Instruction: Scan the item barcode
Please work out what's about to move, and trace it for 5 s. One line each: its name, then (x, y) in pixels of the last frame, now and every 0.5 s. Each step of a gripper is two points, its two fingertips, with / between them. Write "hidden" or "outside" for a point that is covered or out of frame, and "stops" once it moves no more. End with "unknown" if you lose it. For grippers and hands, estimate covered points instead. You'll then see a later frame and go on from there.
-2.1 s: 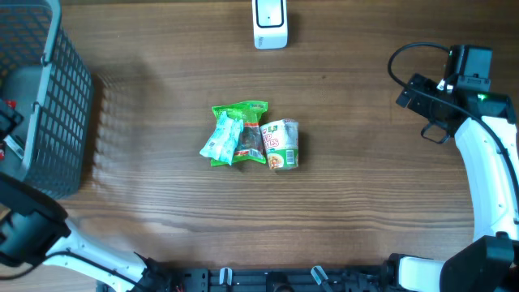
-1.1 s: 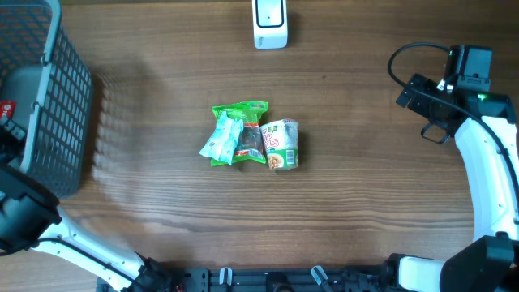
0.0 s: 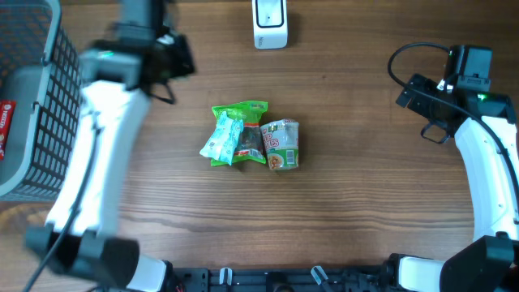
red stick packet: (3, 130) (3, 130) (3, 130) (3, 130) (3, 130) (3, 130) (3, 130) hidden hidden (7, 126) (15, 122)
robot's left gripper: (178, 61)/(183, 60) (205, 121)/(209, 121) (198, 124)/(210, 122) (176, 91)/(210, 89) (14, 43)/(65, 24) outside outside/(17, 108) outside/(26, 113) outside/(32, 118) (4, 135)/(23, 124) (26, 126)/(40, 114)

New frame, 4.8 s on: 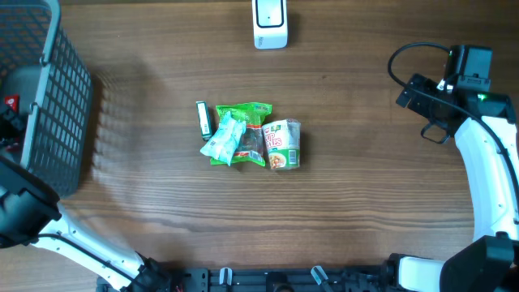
red stick packet: (11, 122) (18, 121) (22, 118) (19, 119) hidden hidden (174, 143) (176, 144) stops
robot's left gripper: (14, 131)/(28, 121) (21, 124)/(40, 107) (16, 129)/(36, 113) (27, 123)/(27, 123) outside (143, 83)/(143, 83) (177, 135)/(188, 132) (134, 140)/(170, 126) (151, 151)/(159, 147) (158, 152)/(169, 147) (129, 120)/(165, 103)

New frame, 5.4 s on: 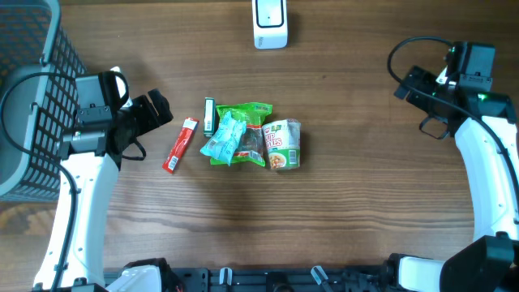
instant noodle cup: (282, 144) (282, 144) (282, 144) (282, 144) (282, 143) (281, 141) (293, 135) (311, 115) (316, 113) (316, 121) (321, 119)
robot's right gripper: (400, 83)/(437, 103) (337, 122)/(362, 129) (279, 121)/(317, 118) (267, 126)/(303, 121) (266, 130)/(299, 125) (265, 129)/(298, 123) (273, 119)/(306, 113) (299, 96)/(336, 96) (304, 104)/(345, 108) (303, 114)/(343, 118) (297, 118)/(338, 117)

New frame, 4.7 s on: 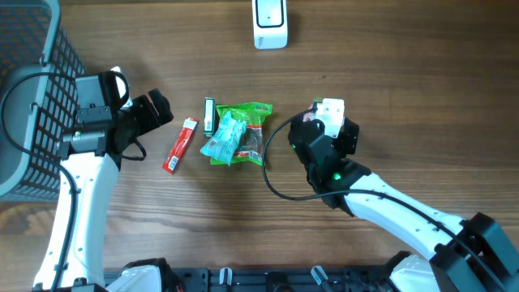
instant noodle cup: (318, 122) (324, 118) (324, 118) (324, 118) (324, 118) (324, 118) (325, 118) (325, 119) (324, 119) (326, 117) (326, 109)
robot's right gripper: (302, 116)/(342, 120) (292, 120)/(334, 115) (328, 82)/(366, 93) (323, 104)/(352, 125) (317, 103)/(344, 125) (320, 104)/(345, 128) (333, 90)/(359, 114) (326, 98)/(351, 122) (326, 99)/(350, 122) (327, 102)/(349, 121) (329, 91)/(358, 106)

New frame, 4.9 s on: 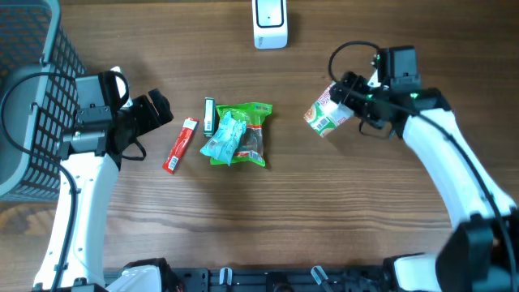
instant noodle cup: (330, 109) (310, 110) (317, 108) (324, 107) (323, 111) (323, 114) stops
robot's right gripper: (332, 91)/(359, 108) (302, 98)/(342, 107) (306, 94)/(341, 110) (310, 95)/(343, 110) (307, 101)/(340, 114) (305, 102)/(340, 112) (294, 82)/(339, 84) (315, 83)/(359, 88) (302, 98)/(341, 106) (308, 95)/(346, 105) (307, 98)/(343, 108)

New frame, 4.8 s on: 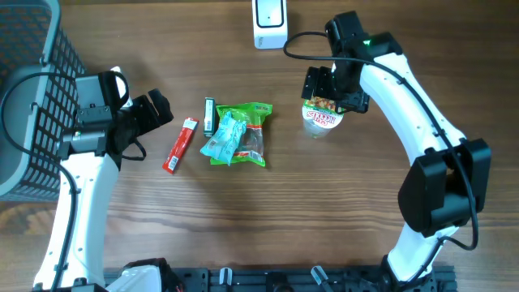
instant noodle cup: (323, 114) (323, 116) (323, 118) (323, 117) (326, 101) (328, 84) (318, 59) (290, 19) hidden hidden hidden
robot's right gripper: (308, 96)/(345, 106) (306, 102)/(342, 111) (304, 107)/(341, 114) (304, 109)/(341, 116) (307, 109)/(339, 115) (308, 93)/(343, 97) (305, 39)/(345, 41) (272, 2)/outside outside outside outside

